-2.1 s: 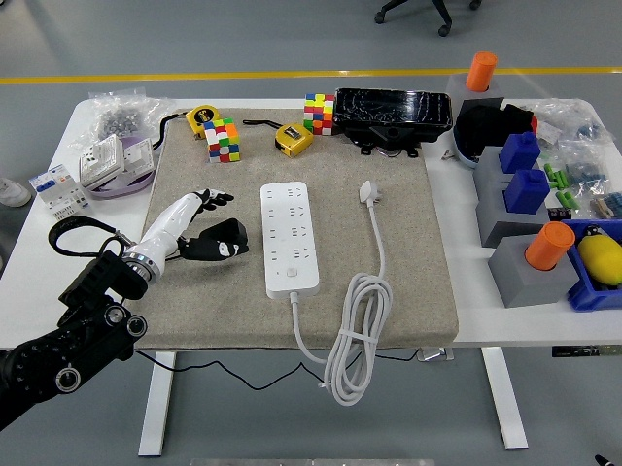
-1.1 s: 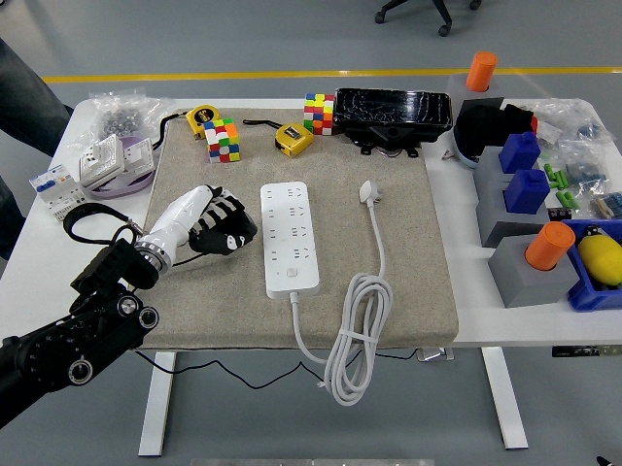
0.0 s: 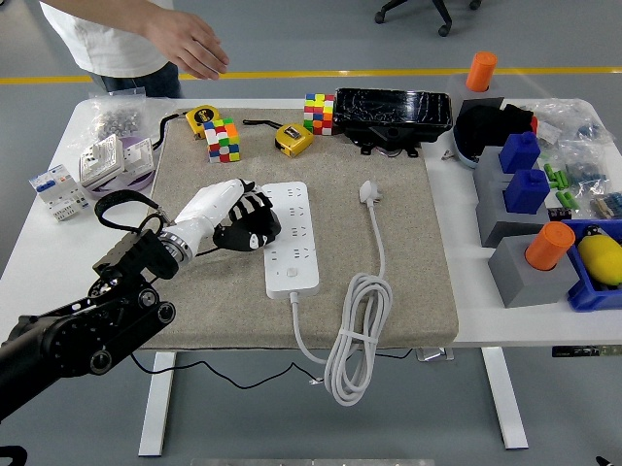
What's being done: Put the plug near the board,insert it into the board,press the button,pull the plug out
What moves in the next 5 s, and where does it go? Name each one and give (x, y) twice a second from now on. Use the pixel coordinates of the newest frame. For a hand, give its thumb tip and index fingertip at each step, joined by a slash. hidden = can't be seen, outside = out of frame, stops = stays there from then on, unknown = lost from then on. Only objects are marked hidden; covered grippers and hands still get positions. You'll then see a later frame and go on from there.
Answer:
left robot hand: (266, 239)/(269, 205) (262, 242)/(266, 209) (259, 244)/(263, 212) (256, 244)/(261, 212) (262, 243)/(263, 190) (261, 229)/(246, 181) (256, 249)/(245, 214) (271, 246)/(260, 216) (286, 243)/(276, 214) (302, 239)/(293, 212) (304, 240)/(296, 214)
human hand: (220, 45)/(228, 62) (307, 175)/(312, 191) (306, 177)/(311, 194) (303, 177)/(305, 192) (312, 186)/(304, 204) (307, 203)/(291, 207) (307, 203)/(296, 210) stops

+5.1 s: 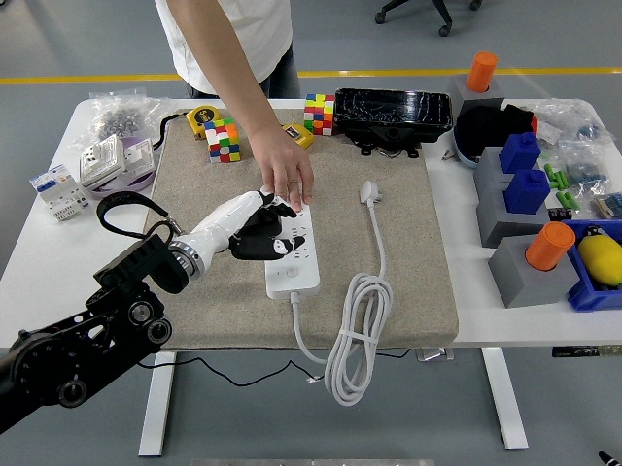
left robot hand: (304, 240)/(295, 215) (304, 241)/(296, 217) (310, 243)/(302, 219) (313, 235)/(306, 210) (292, 275)/(295, 242) (282, 289)/(293, 264) (282, 292)/(294, 271) (281, 293)/(294, 273) (288, 286)/(300, 260) (298, 274)/(308, 242) (304, 270)/(308, 239)

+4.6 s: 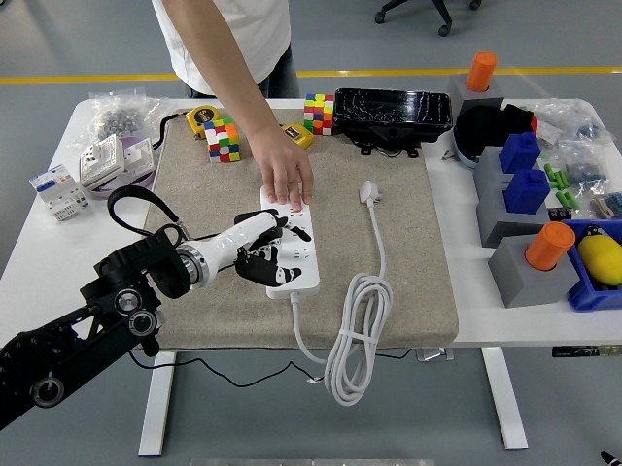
black power adapter plug: (258, 226) (258, 226) (258, 226) (258, 226) (258, 226) (258, 226) (258, 226) (258, 226) (258, 226) (258, 225) (243, 219)
left robot hand: (300, 272)/(310, 239) (305, 270)/(308, 239) (293, 283)/(300, 250) (284, 296)/(295, 262) (283, 302)/(293, 269) (280, 304)/(292, 271) (282, 256)/(286, 225) (282, 215)/(277, 182) (281, 237)/(272, 192) (273, 241)/(272, 206) (255, 234)/(256, 202)

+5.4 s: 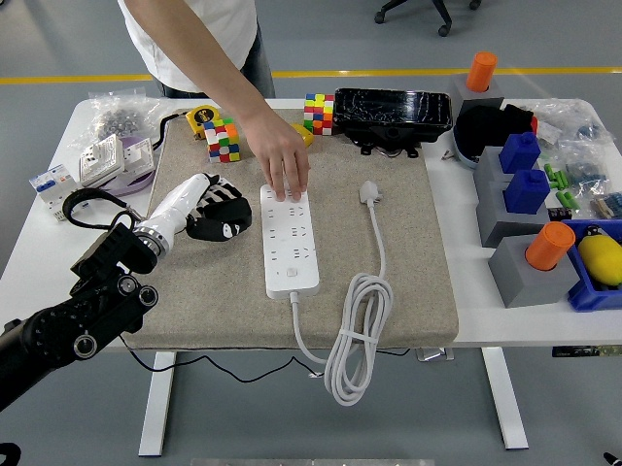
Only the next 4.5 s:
black power adapter plug: (228, 214) (213, 232) stops
left robot hand: (239, 228)/(239, 195) (226, 230)/(217, 194) (193, 167)/(153, 126) (102, 126)/(85, 116) (85, 128)/(71, 119) (88, 140)/(74, 130) (91, 146)/(78, 138) (85, 147)/(72, 139) (72, 131)/(59, 123) (67, 119)/(52, 110)
right robot hand: (605, 453)/(619, 464) (603, 454)/(619, 464) (601, 450)/(618, 464) (601, 434)/(616, 459) (600, 420)/(604, 449) (598, 422)/(601, 453) (597, 428)/(601, 459) (599, 433)/(605, 463) (613, 428)/(617, 459) (612, 418)/(614, 450)
human hand: (303, 188)/(296, 199) (160, 10)/(161, 24) outside outside outside outside outside outside outside outside

